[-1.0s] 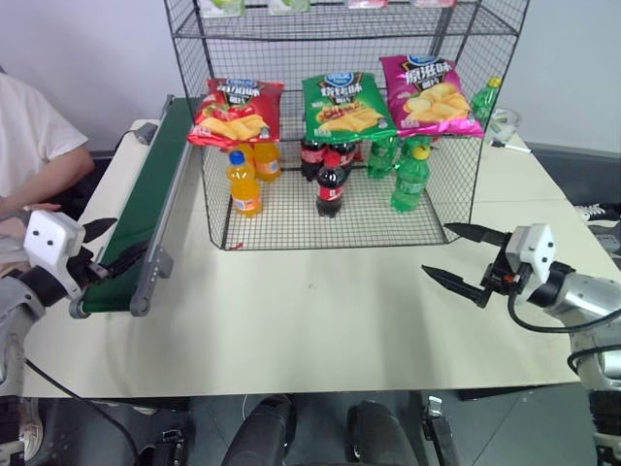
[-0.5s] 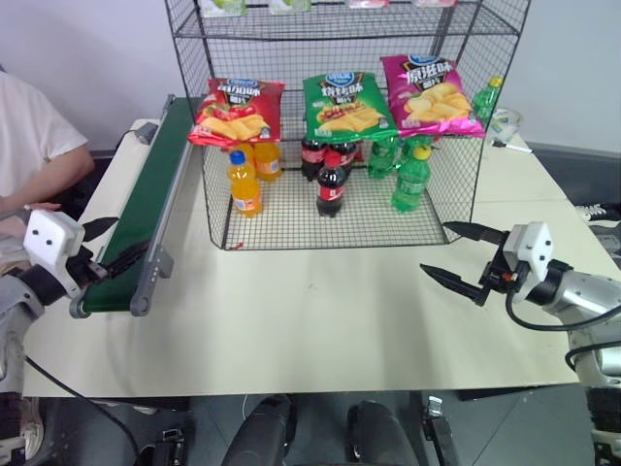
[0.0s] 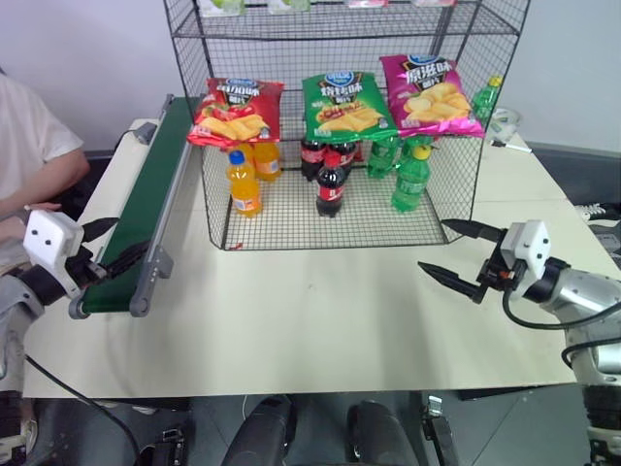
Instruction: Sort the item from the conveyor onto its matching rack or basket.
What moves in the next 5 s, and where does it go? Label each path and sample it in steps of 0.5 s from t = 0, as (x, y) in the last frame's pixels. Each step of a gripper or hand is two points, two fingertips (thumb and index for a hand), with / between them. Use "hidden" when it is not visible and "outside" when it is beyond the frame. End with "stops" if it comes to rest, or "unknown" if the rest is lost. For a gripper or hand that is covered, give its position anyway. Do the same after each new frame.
red chip bag: (238, 113) (238, 113) (238, 113) (70, 74) (173, 77) (179, 113) (171, 125) (162, 142) (155, 159) (148, 180) (140, 202)
left gripper: (118, 218)/(149, 241) (118, 218)/(149, 241) (117, 218)/(148, 241) (117, 221)/(147, 244) (116, 220)/(147, 243) (114, 223)/(146, 245) (110, 230)/(143, 253) (92, 243)/(127, 275) (84, 285)/(110, 317) (81, 289)/(106, 318) (78, 292)/(103, 319)
right gripper: (441, 221)/(417, 262) (441, 221)/(417, 261) (440, 220)/(416, 260) (440, 219)/(416, 260) (438, 220)/(413, 261) (434, 216)/(410, 257) (417, 220)/(397, 261) (396, 237)/(381, 279) (366, 257)/(363, 306) (364, 257)/(361, 304) (363, 256)/(359, 303)
human hand on the left: (24, 222)/(28, 236) (23, 214)/(31, 226) (216, 114)/(239, 162) (44, 8)/(41, 19) (167, 84)/(174, 94) (176, 124)/(180, 133) (83, 127)/(91, 139) outside (24, 236)/(31, 249) (23, 243)/(31, 255) (22, 250)/(31, 262)
human hand on the right: (60, 206)/(47, 220) outside (19, 200)/(17, 225) (21, 209)/(19, 231) outside outside outside outside outside outside outside

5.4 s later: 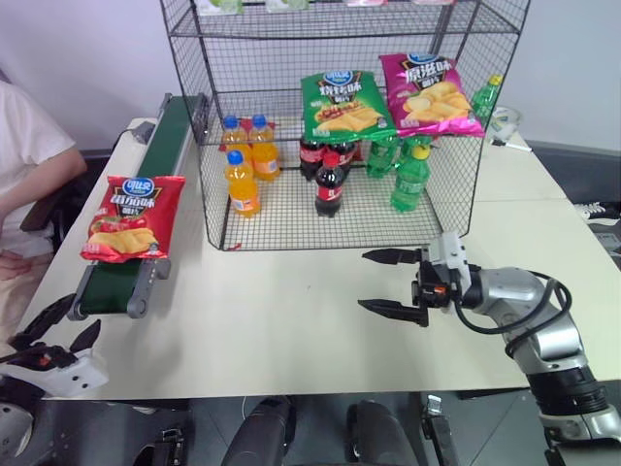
red chip bag: (134, 218) (126, 237) (119, 254) (112, 272) (148, 221) (198, 156) (222, 129) (240, 108) stops
left gripper: (76, 294)/(100, 319) (88, 291)/(103, 311) (100, 288)/(104, 303) (113, 286)/(105, 294) (153, 220)/(146, 230) (198, 152)/(192, 165) (223, 125)/(218, 138) (245, 98)/(241, 118) (229, 96)/(229, 131) (218, 121)/(224, 163) (182, 221)/(208, 247)
right gripper: (362, 255)/(357, 302) (362, 254)/(357, 300) (362, 253)/(356, 298) (362, 251)/(356, 297) (379, 215)/(358, 256) (391, 190)/(360, 227) (395, 181)/(361, 217) (399, 174)/(362, 211) (396, 178)/(361, 214) (398, 186)/(363, 224) (416, 216)/(390, 256)
human hand on the left: (21, 256)/(31, 267) (20, 258)/(29, 268) (18, 260)/(26, 269) (17, 262)/(23, 270) (17, 260)/(25, 268) (11, 265)/(18, 273) (9, 267)/(16, 275) (7, 270)/(14, 277) (8, 263)/(15, 270) (10, 257)/(18, 264) (11, 257)/(18, 266)

